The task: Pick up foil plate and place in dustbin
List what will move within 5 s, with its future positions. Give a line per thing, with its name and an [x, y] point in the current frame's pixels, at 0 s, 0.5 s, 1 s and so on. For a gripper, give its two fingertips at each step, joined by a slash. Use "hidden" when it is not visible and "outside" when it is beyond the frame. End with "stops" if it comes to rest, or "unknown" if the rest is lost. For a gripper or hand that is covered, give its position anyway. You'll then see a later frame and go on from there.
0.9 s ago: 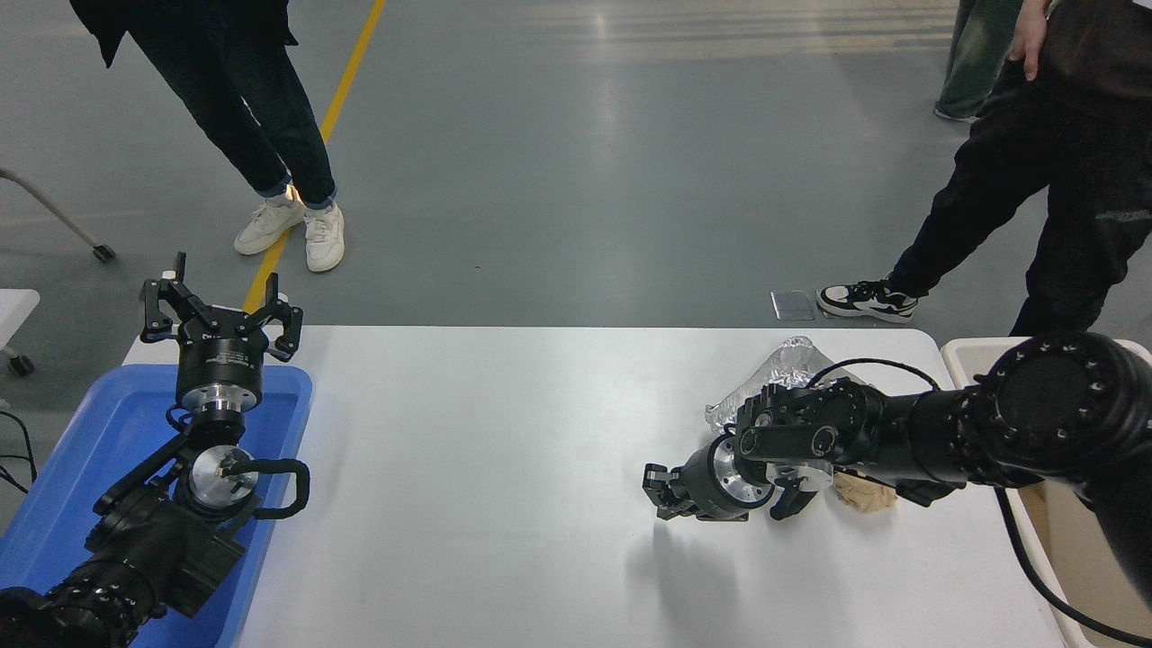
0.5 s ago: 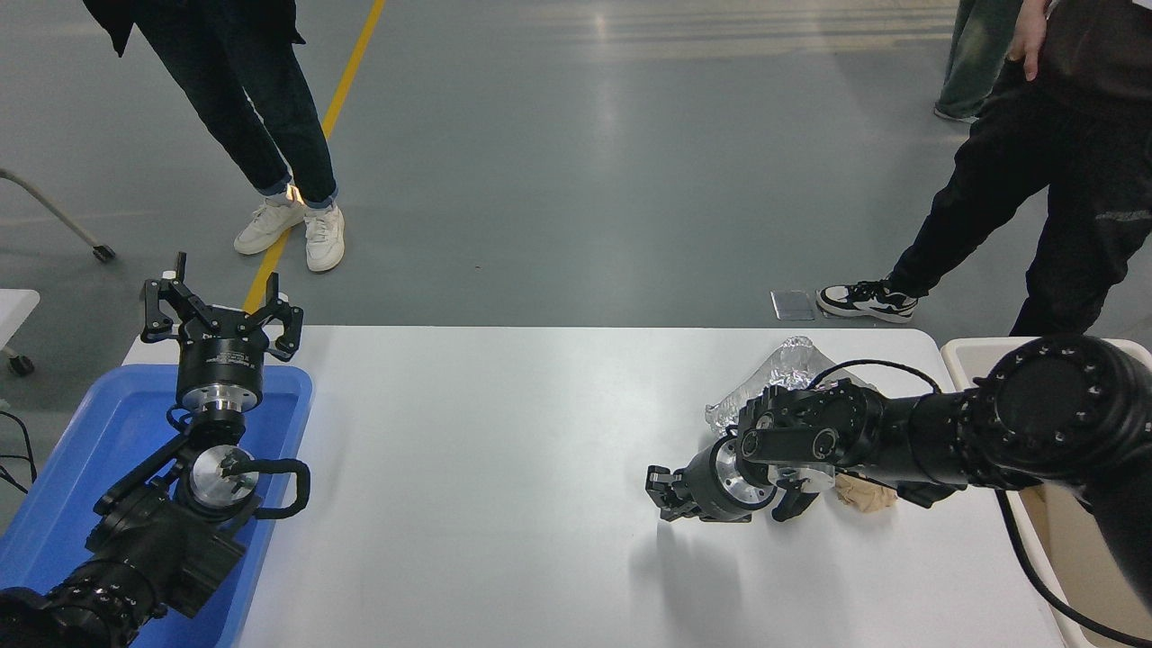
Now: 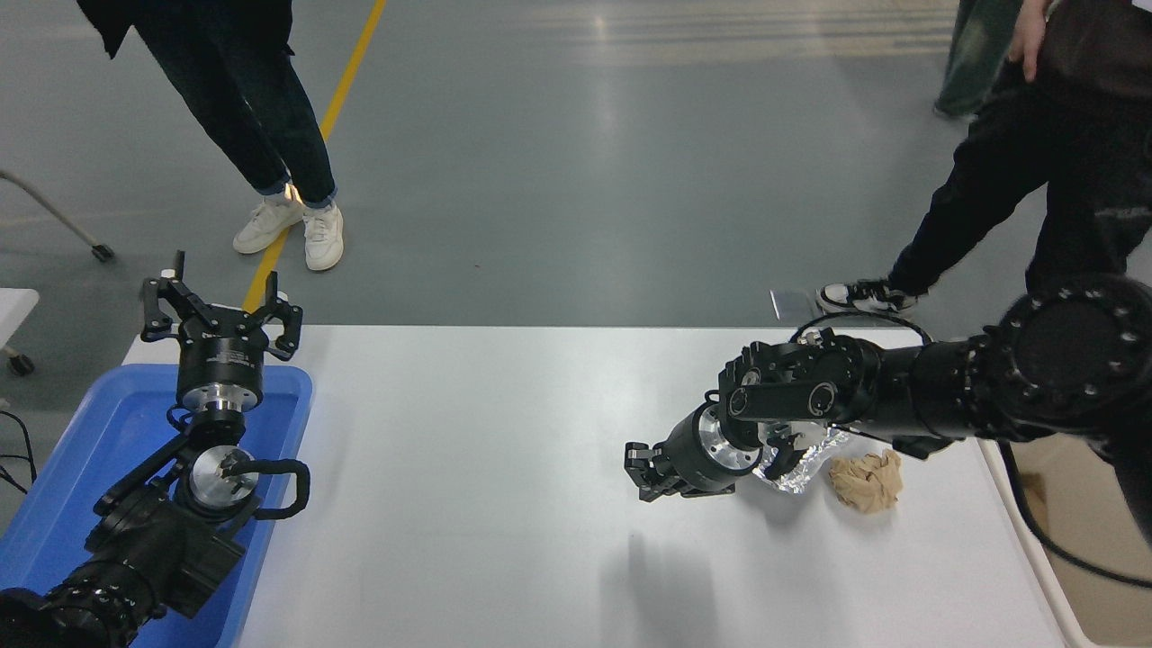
aluminium foil plate: [794, 414] [794, 414] [794, 414] [794, 414] [794, 414] [794, 414] [794, 414] [794, 414] [787, 412] [776, 401] [790, 335]
robot's right gripper: [651, 493]/[651, 493] [678, 380]/[759, 393] [777, 302]/[874, 297] [882, 290]/[990, 271] [895, 285]/[993, 277] [890, 304]/[974, 315] [836, 368]/[906, 395] [821, 408]/[877, 434] [827, 435]/[837, 441] [819, 430]/[819, 430] [850, 350]/[850, 350]

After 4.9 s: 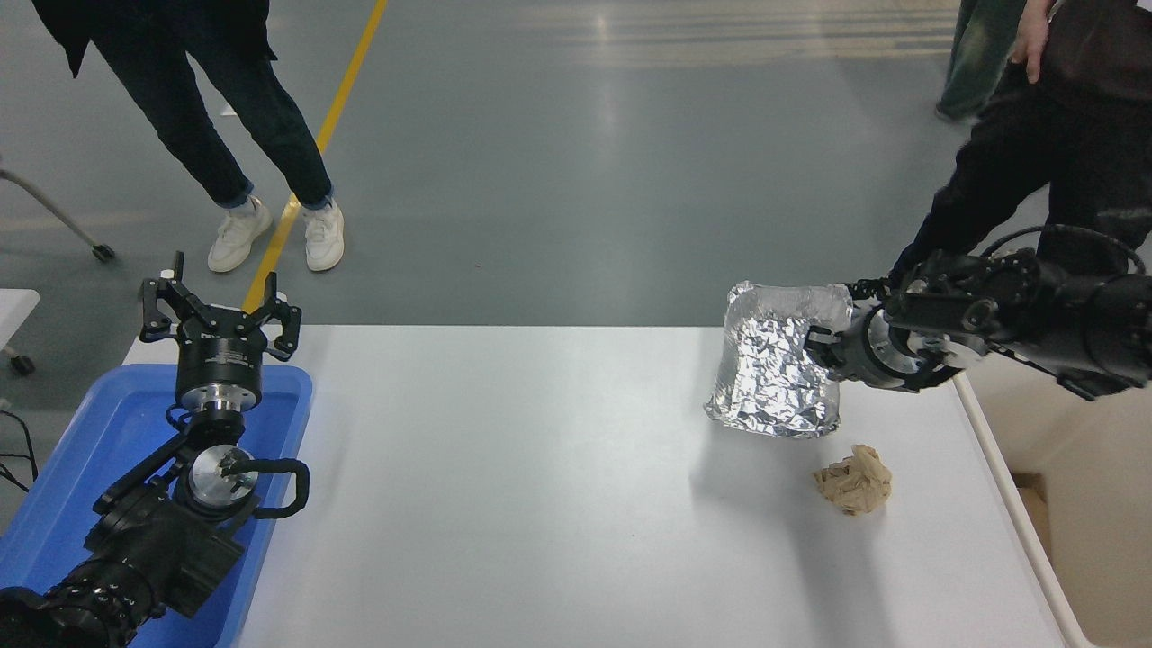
aluminium foil plate: [783, 358] [820, 243] [866, 200] [1025, 297] [1150, 394] [1120, 441] [1093, 462] [1063, 482] hidden hidden hidden
robot's right gripper: [839, 372]/[839, 372] [892, 249]/[892, 249] [943, 191]/[943, 191] [1147, 223]/[1147, 223] outside outside outside [1085, 467]/outside [1060, 404]/[1148, 436] [894, 361]/[979, 386] [820, 376]/[916, 382]

